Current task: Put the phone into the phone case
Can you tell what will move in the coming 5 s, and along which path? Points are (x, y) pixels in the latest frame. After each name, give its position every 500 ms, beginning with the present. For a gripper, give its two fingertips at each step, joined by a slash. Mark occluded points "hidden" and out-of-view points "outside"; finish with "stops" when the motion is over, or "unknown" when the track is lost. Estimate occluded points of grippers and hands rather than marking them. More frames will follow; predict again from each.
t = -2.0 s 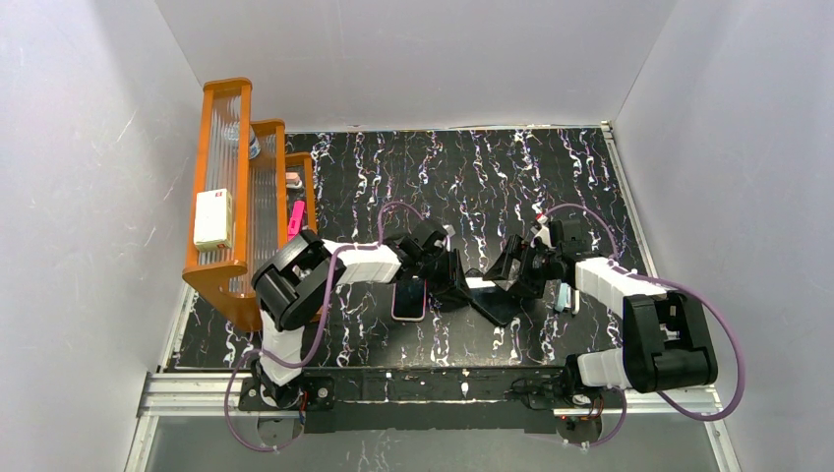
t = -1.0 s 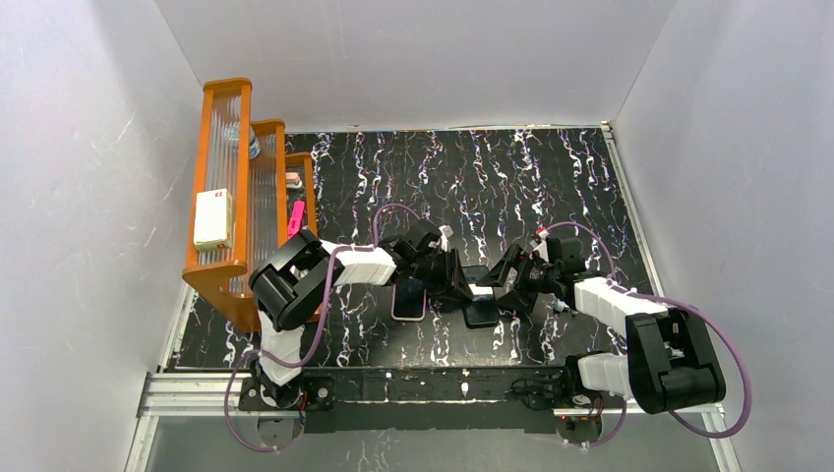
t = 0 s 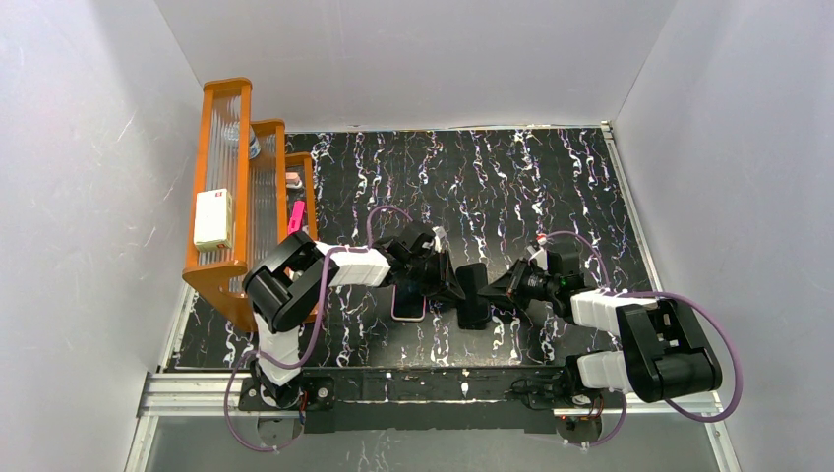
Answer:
black phone in dark case: (473, 296) (474, 296) (479, 268) (482, 256) (483, 254) (481, 262) (476, 255) (468, 258) (468, 250) (464, 250) (462, 248)
robot's left gripper: (457, 300)/(464, 298) (459, 300)/(465, 298) (454, 283)/(475, 276) (458, 271)/(471, 260) (468, 271)/(470, 268) (464, 278)/(467, 275) (458, 263)/(468, 251) (467, 253)/(468, 251) (468, 243)/(469, 241) (461, 241)/(462, 238) (460, 240)/(461, 237)
robot's right gripper: (479, 293)/(480, 293) (477, 291)/(482, 296) (486, 270)/(486, 270) (490, 259)/(490, 259) (491, 258)/(491, 258) (489, 263)/(489, 265) (484, 254)/(484, 255) (473, 258)/(473, 263) (471, 269)/(471, 277) stops

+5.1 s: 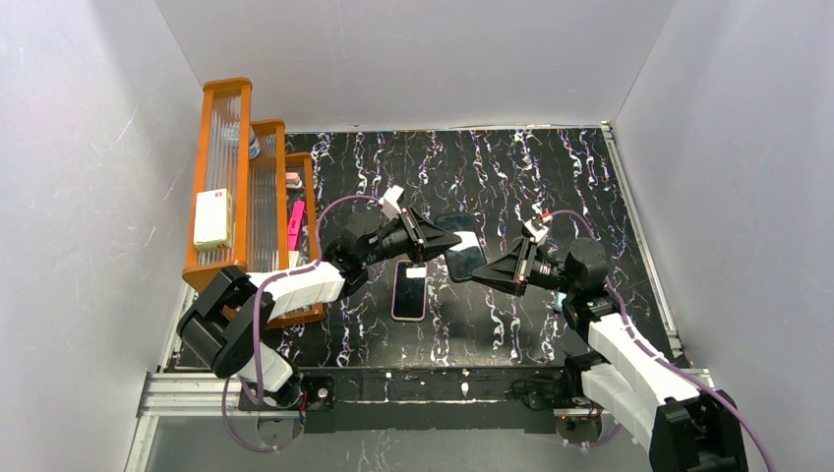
black phone in dark case: (461, 248) (461, 249) (459, 251) (460, 254) (459, 273) (457, 275) (461, 271) (464, 263) (460, 258) (461, 259) (461, 270)
robot's left gripper: (460, 241)/(461, 239) (460, 244)/(462, 242) (458, 247)/(460, 245) (460, 247)/(461, 245) (462, 268)/(463, 267) (461, 268)/(462, 268) (463, 269)/(465, 269) (464, 257)/(466, 256) (455, 257)/(466, 253) (439, 264)/(442, 264) (409, 261)/(430, 264)
robot's right gripper: (473, 273)/(473, 273) (475, 268)/(475, 278) (472, 267)/(474, 279) (469, 271)/(471, 279) (469, 257)/(475, 266) (474, 253)/(474, 253) (474, 254)/(477, 257) (468, 271)/(470, 276) (467, 269)/(467, 269) (467, 270)/(467, 270) (468, 281)/(468, 281)

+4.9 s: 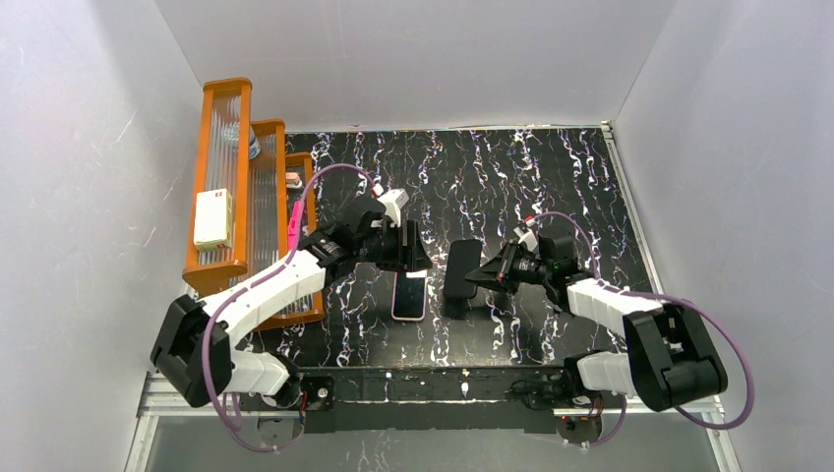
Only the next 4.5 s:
black phone in dark case: (461, 269) (461, 283) stops
robot's left gripper: (412, 263)/(431, 265) (401, 259)/(425, 263) (401, 259)/(425, 263) (397, 253)/(423, 258) (387, 238)/(422, 243) (383, 232)/(419, 237) (376, 224)/(414, 226) (358, 211)/(398, 212) stops
robot's right gripper: (468, 278)/(468, 278) (468, 292)/(468, 292) (469, 294)/(470, 294) (478, 283)/(488, 288) (458, 293)/(458, 293) (454, 306)/(454, 306) (456, 251)/(475, 255) (485, 222)/(516, 232) stops

